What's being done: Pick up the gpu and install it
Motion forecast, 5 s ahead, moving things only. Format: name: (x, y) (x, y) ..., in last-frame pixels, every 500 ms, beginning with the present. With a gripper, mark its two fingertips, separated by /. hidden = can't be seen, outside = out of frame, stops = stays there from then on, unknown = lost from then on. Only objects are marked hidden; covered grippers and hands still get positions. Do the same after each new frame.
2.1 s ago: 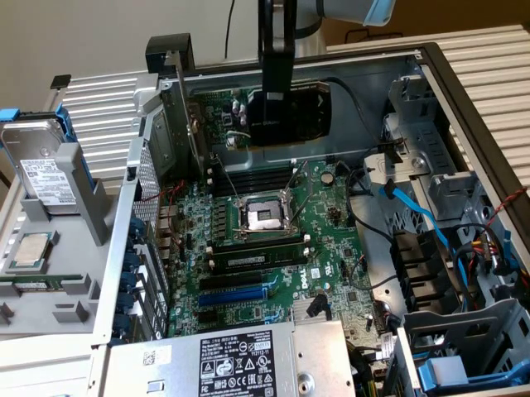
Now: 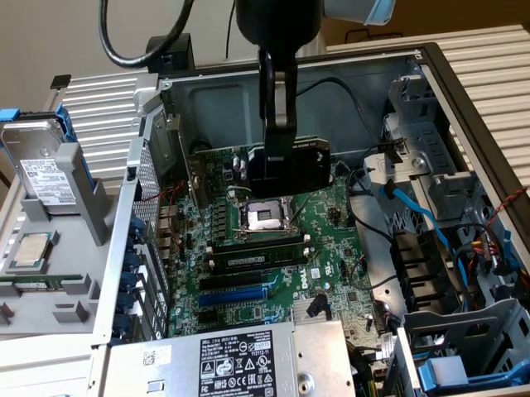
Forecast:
graphics card with black cooler: (256, 170) (254, 175) (252, 179) (248, 184) (245, 194) (243, 203) (243, 211) (240, 218) (237, 224) (235, 232) (234, 238)
black robot gripper: (278, 176)/(277, 168) (276, 181)/(275, 173) (274, 186)/(273, 178) (268, 192)/(268, 183) (265, 200)/(265, 192) (265, 209)/(265, 201) (266, 218)/(266, 209) (263, 225)/(263, 217) (259, 232)/(259, 224) (257, 239)/(257, 231) (255, 246)/(255, 237)

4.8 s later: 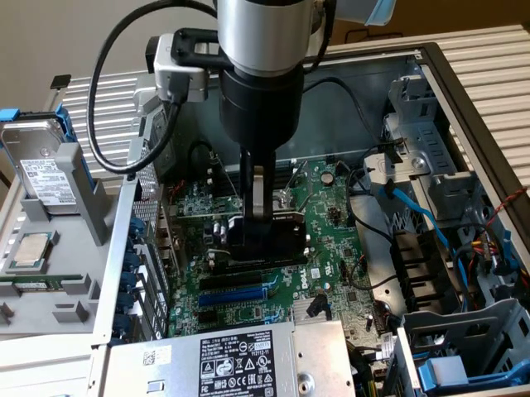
graphics card with black cooler: (234, 237) (233, 239) (231, 243) (229, 247) (228, 249) (227, 251) (226, 254) (225, 257) (225, 260) stops
black robot gripper: (257, 244)/(257, 236) (253, 248)/(253, 240) (250, 252)/(250, 244) (248, 256)/(248, 248) (247, 258)/(247, 250) (246, 261)/(246, 252) (244, 263)/(244, 254) (244, 266)/(244, 258) (244, 270)/(244, 261) (242, 272)/(242, 263) (240, 273)/(240, 265)

